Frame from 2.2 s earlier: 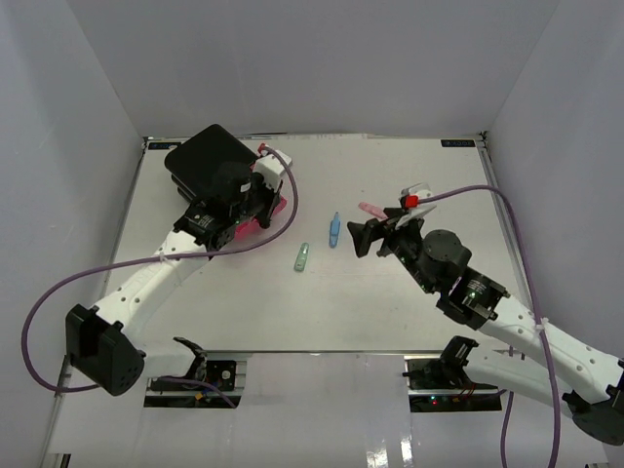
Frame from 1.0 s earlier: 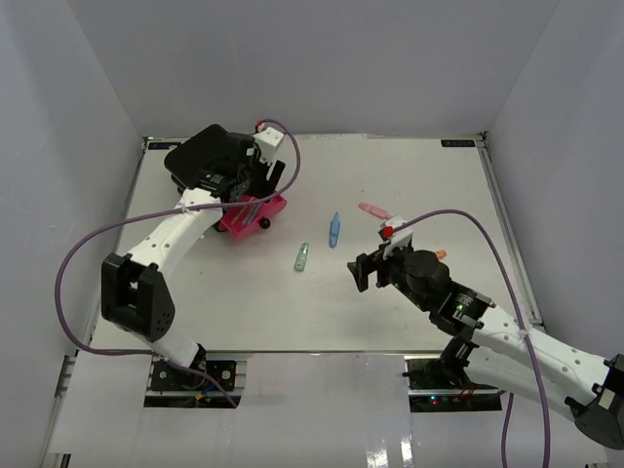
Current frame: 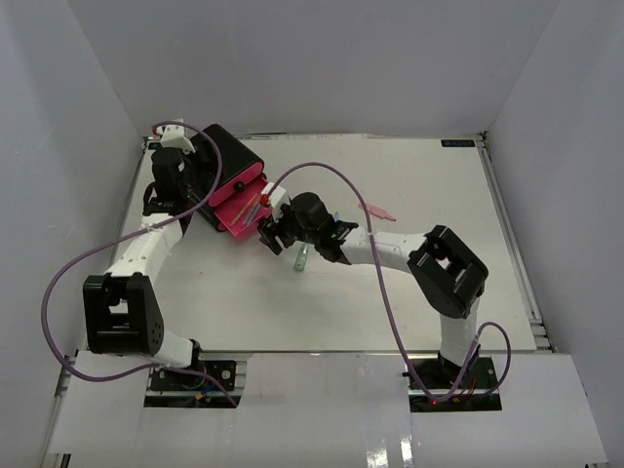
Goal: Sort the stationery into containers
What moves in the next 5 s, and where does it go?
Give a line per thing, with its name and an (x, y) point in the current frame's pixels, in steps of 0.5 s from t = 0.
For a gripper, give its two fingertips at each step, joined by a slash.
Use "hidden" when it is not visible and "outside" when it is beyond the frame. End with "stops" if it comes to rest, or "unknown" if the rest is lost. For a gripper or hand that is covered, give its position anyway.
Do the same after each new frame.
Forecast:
pink drawer with thin pens: (248, 207) (248, 207) (247, 206) (245, 204) (240, 198) (235, 193) (230, 187) (226, 182) stops
robot's left gripper: (192, 162)/(222, 156) (193, 163)/(223, 158) (196, 166)/(226, 162) (201, 166)/(231, 164) (202, 166)/(232, 164) (203, 166)/(233, 164) (204, 166)/(234, 164) (205, 166)/(234, 164) (204, 168)/(234, 165) (217, 178)/(249, 170) (237, 213)/(262, 203)
robot's right gripper: (261, 238)/(274, 220) (259, 233)/(271, 219) (259, 228)/(267, 219) (258, 224)/(265, 217) (253, 218)/(260, 211) (246, 211)/(253, 203) (234, 204)/(246, 191) (230, 203)/(243, 189) (252, 214)/(271, 194) (299, 221)/(326, 202) (343, 243)/(372, 228)

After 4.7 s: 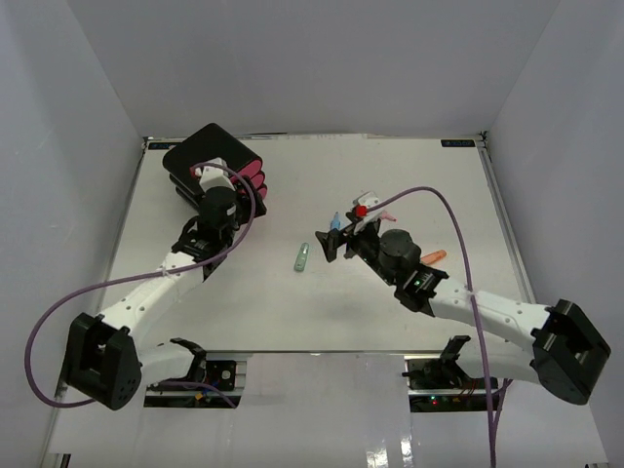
pink drawer with black knob: (228, 192) (228, 192) (228, 192) (228, 192) (228, 192) (228, 192) (232, 195) (242, 204) (251, 212) stops
robot's left gripper: (230, 203)/(259, 194) (236, 215)/(259, 206) (237, 216)/(256, 207) (240, 209)/(256, 201) (240, 211)/(254, 203) (241, 215)/(253, 209) (242, 215)/(251, 211) (255, 227)/(265, 223) (266, 239)/(278, 234) (281, 243)/(305, 236) (302, 228)/(331, 230)
robot's right gripper: (317, 231)/(345, 213) (352, 243)/(381, 229) (356, 245)/(384, 232) (354, 245)/(382, 231) (354, 245)/(382, 231) (354, 247)/(382, 233) (353, 247)/(380, 233) (353, 249)/(380, 234) (353, 249)/(380, 234) (352, 251)/(379, 235) (361, 255)/(387, 239)

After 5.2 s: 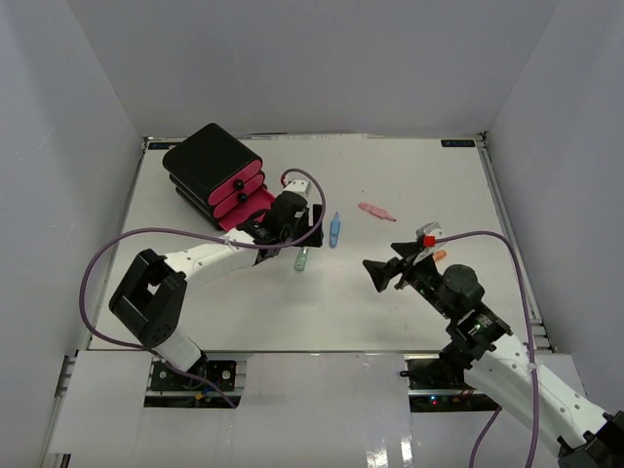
green highlighter: (301, 256) (301, 256) hidden hidden (253, 215) (253, 216) hidden hidden hidden hidden hidden
orange highlighter: (431, 258) hidden hidden hidden (431, 258) hidden hidden hidden hidden (363, 253) (328, 259)
robot's left gripper: (295, 232)/(321, 234) (291, 253)/(314, 257) (298, 257)/(309, 259) (281, 236)/(290, 240) (245, 199)/(266, 207) (252, 197)/(282, 204) (249, 208)/(279, 214) (249, 206)/(279, 212) (258, 210)/(286, 215) (282, 229)/(305, 229) (307, 246)/(329, 243)
robot's right gripper: (364, 260)/(391, 244) (368, 274)/(393, 260) (370, 278)/(396, 265) (370, 279)/(396, 266) (375, 274)/(403, 265) (404, 255)/(436, 262) (418, 247)/(446, 263) (419, 255)/(441, 269) (423, 259)/(433, 265) (388, 262)/(397, 264) (321, 267)/(329, 262)

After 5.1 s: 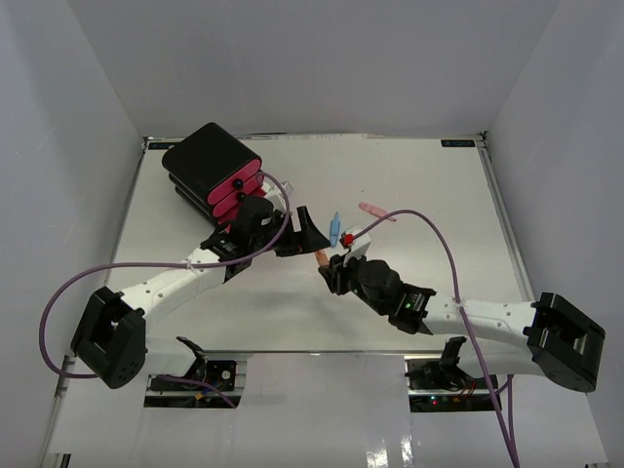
orange highlighter: (323, 260) (321, 256) (298, 237) hidden hidden hidden hidden hidden hidden hidden hidden
robot's left gripper: (307, 245)/(329, 243) (319, 247)/(327, 246) (302, 231)/(306, 231) (247, 204)/(256, 207) (249, 191)/(278, 199) (256, 209)/(284, 215) (257, 208)/(286, 213) (258, 208)/(286, 213) (261, 210)/(289, 216) (269, 214)/(295, 219) (286, 251)/(305, 246)
robot's right gripper: (320, 266)/(328, 262) (316, 260)/(324, 256) (313, 268)/(340, 253) (337, 267)/(365, 256) (345, 254)/(377, 248) (319, 236)/(347, 233) (325, 242)/(347, 242) (337, 243)/(344, 243) (351, 257)/(357, 256) (348, 252)/(355, 250) (343, 248)/(349, 245)

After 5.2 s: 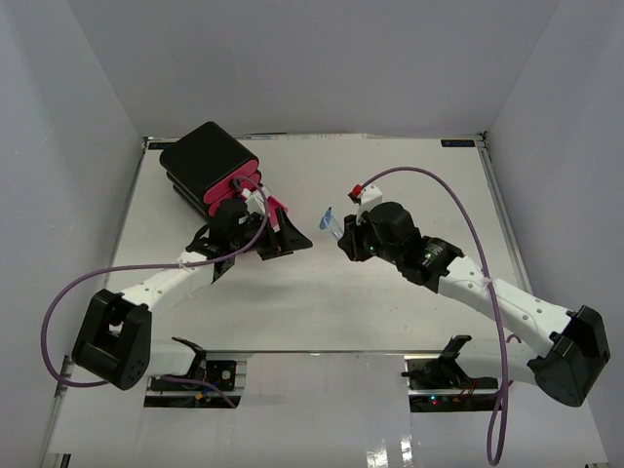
blue highlighter: (332, 226) (328, 226) (324, 226) (324, 229) (325, 229) (326, 225) (325, 230) (326, 233) stops
robot's left gripper: (294, 250)/(312, 244) (307, 244)/(325, 236) (304, 235)/(323, 227) (304, 231)/(323, 224) (300, 227)/(321, 224) (288, 222)/(309, 223) (290, 199)/(311, 204) (304, 220)/(317, 222) (307, 220)/(318, 221) (313, 224)/(319, 224) (316, 227)/(320, 228)

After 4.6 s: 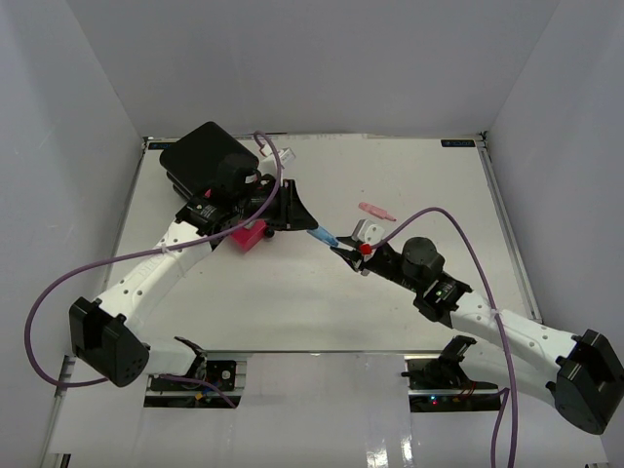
blue highlighter: (324, 236) (324, 238) (325, 240) (326, 241) (326, 239) (321, 235) (304, 228) (281, 219) (258, 209) (254, 219) (253, 230)
robot's left gripper: (314, 224)/(318, 224) (317, 228)/(320, 228) (319, 232)/(323, 233) (321, 231)/(324, 232) (320, 228)/(324, 229) (319, 225)/(323, 227) (295, 215)/(300, 216) (247, 205)/(252, 204) (246, 197)/(251, 195) (244, 208)/(252, 204) (234, 199)/(261, 190)
robot's right gripper: (331, 245)/(334, 238) (330, 247)/(334, 240) (330, 251)/(334, 244) (330, 251)/(333, 244) (330, 249)/(333, 242) (326, 249)/(334, 232) (336, 273)/(354, 244) (343, 278)/(363, 252) (346, 278)/(367, 252) (349, 274)/(371, 250) (362, 251)/(390, 237)

